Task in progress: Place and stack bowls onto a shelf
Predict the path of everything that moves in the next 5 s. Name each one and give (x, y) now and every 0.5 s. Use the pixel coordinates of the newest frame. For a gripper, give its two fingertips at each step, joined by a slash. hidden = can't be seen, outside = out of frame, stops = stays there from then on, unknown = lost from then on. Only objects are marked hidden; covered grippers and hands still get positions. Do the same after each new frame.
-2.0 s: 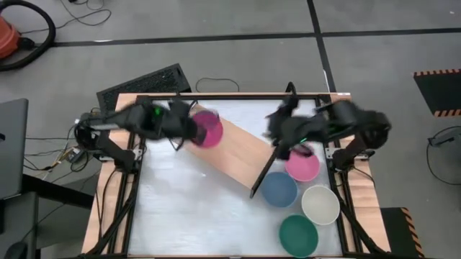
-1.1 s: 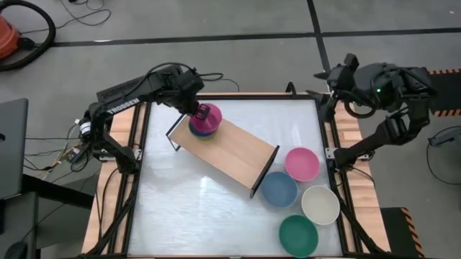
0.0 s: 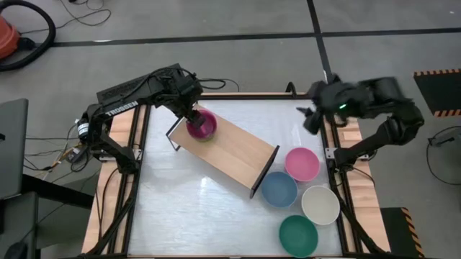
pink bowl: (302, 164) (302, 164) (302, 164) (302, 164) (304, 162) (309, 156) (292, 138) (272, 153) (249, 163) (239, 166) (233, 164)
robot's left gripper: (191, 115)/(198, 120) (187, 102)/(195, 109) (189, 91)/(196, 99) (190, 90)/(196, 98) (189, 88)/(196, 97) (192, 86)/(198, 96) (212, 91)/(209, 105) (217, 101)/(210, 116) (218, 124)/(207, 136) (217, 141)/(205, 151) (218, 150)/(206, 160)
robot's right gripper: (297, 109)/(304, 97) (303, 150)/(313, 142) (302, 176)/(307, 165) (307, 186)/(310, 174) (306, 184)/(308, 176) (305, 172)/(305, 172) (297, 154)/(297, 154) (288, 174)/(288, 174) (272, 178)/(271, 178) (260, 182)/(259, 181) (255, 177)/(254, 176)

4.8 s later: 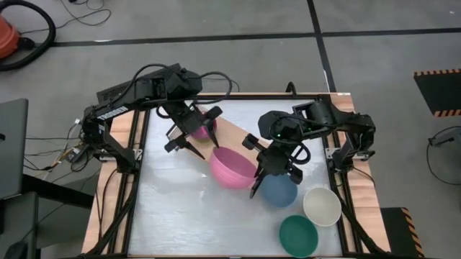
pink bowl: (233, 168) (233, 158) (232, 148) (232, 138) (239, 129) (239, 141) (238, 146) stops
robot's left gripper: (218, 148)/(205, 158) (214, 156)/(209, 160) (209, 161)/(209, 161) (215, 151)/(215, 151) (227, 145)/(227, 145) (231, 160)/(231, 160) (229, 161)/(227, 164) (233, 150)/(229, 162) (226, 134)/(221, 148) (226, 130)/(220, 143) (226, 123)/(220, 137)
robot's right gripper: (256, 180)/(255, 179) (255, 178)/(254, 177) (247, 176)/(240, 168) (264, 149)/(254, 132) (287, 126)/(281, 107) (295, 122)/(291, 106) (294, 126)/(292, 111) (286, 135)/(292, 126) (300, 160)/(310, 154) (290, 180)/(299, 174) (294, 183)/(299, 179)

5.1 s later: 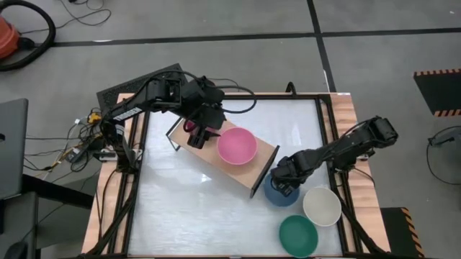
large blue bowl: (282, 189) (291, 183) (283, 171) (276, 159) (269, 151) (267, 156) (264, 162) (263, 165) (264, 164) (267, 158) (270, 152)
robot's left gripper: (226, 122)/(220, 136) (232, 117)/(227, 131) (249, 111)/(242, 125) (259, 119)/(251, 131) (252, 134)/(242, 143) (242, 152)/(235, 157) (240, 160)/(239, 161) (246, 158)/(241, 161) (245, 160)/(241, 162) (245, 159)/(245, 159) (250, 157)/(250, 157)
robot's right gripper: (296, 182)/(297, 181) (305, 173)/(305, 173) (310, 145)/(311, 145) (297, 143)/(297, 143) (273, 141)/(273, 141) (266, 150)/(266, 149) (267, 151)/(267, 151) (267, 151)/(267, 151) (267, 151)/(267, 151) (262, 151)/(263, 146) (261, 141)/(258, 132)

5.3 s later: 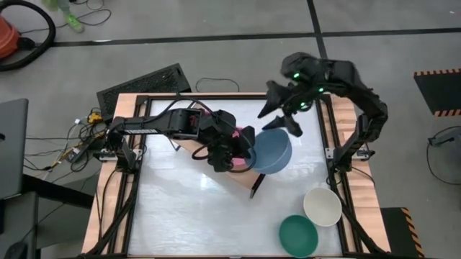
large blue bowl: (270, 152) (251, 143) (235, 136) (238, 139) stops
robot's left gripper: (249, 158)/(249, 158) (231, 140)/(231, 140) (222, 153)/(222, 153) (224, 154)/(224, 154) (221, 152)/(221, 152) (225, 149)/(223, 152) (227, 140)/(223, 145) (236, 143)/(236, 143) (230, 146)/(230, 146) (229, 147)/(229, 147) (225, 145)/(225, 145)
robot's right gripper: (263, 129)/(259, 117) (286, 91)/(286, 80) (292, 86)/(293, 74) (292, 91)/(293, 80) (292, 91)/(293, 80) (292, 91)/(293, 80) (294, 96)/(295, 84) (294, 96)/(295, 84) (295, 97)/(295, 85) (295, 98)/(295, 86) (296, 101)/(297, 91)

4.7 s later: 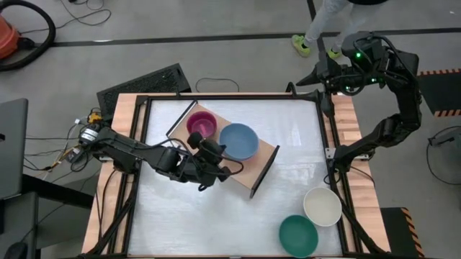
white bowl: (322, 206) (322, 206) (322, 206) (322, 206) (322, 206) (323, 206) (317, 185) (293, 176) (269, 194) (250, 210) (243, 201)
robot's left gripper: (227, 146)/(227, 146) (223, 145)/(223, 145) (218, 136)/(218, 136) (209, 132)/(213, 140) (209, 132)/(213, 143) (209, 134)/(213, 145) (210, 133)/(213, 145) (216, 145)/(216, 157) (220, 145)/(214, 158) (216, 166)/(206, 175) (223, 174)/(211, 182)
robot's right gripper: (295, 98)/(295, 86) (293, 106)/(295, 97) (290, 135)/(296, 127) (307, 188)/(316, 185) (299, 209)/(309, 206) (304, 209)/(310, 207) (306, 192)/(307, 192) (299, 192)/(299, 191) (295, 206)/(295, 206) (275, 218)/(274, 218) (267, 207)/(266, 207)

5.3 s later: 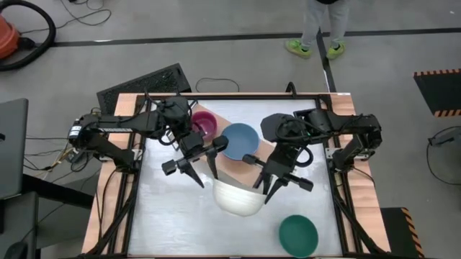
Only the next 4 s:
white bowl: (239, 196) (238, 191) (233, 193) (236, 179) (239, 165) (236, 145) (235, 134) (236, 137) (238, 140)
robot's left gripper: (216, 179)/(204, 186) (216, 179)/(208, 184) (209, 183)/(208, 184) (213, 179)/(213, 179) (216, 179)/(216, 179) (226, 147)/(226, 147) (228, 150)/(228, 150) (227, 155)/(227, 155) (228, 150)/(225, 154)
robot's right gripper: (265, 202)/(264, 202) (265, 195)/(264, 195) (262, 194)/(259, 192) (261, 188)/(245, 178) (264, 149)/(253, 133) (288, 128)/(281, 112) (284, 133)/(278, 117) (285, 135)/(279, 120) (286, 135)/(281, 121)

